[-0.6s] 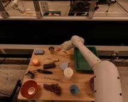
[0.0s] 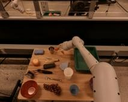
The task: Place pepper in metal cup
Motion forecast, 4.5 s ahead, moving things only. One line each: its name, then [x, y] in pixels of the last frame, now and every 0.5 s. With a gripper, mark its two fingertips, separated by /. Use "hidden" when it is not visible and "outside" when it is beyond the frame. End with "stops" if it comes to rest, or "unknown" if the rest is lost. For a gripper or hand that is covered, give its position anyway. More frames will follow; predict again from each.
red chili pepper: [59, 50] [57, 49] [55, 48] [52, 47] [50, 47] [49, 47] stops
robot's right gripper: [57, 48]/[57, 48] [56, 48]/[56, 47] [53, 46]/[53, 45] [50, 45]/[50, 44] [49, 45]/[49, 44] [47, 45]/[47, 44] stops

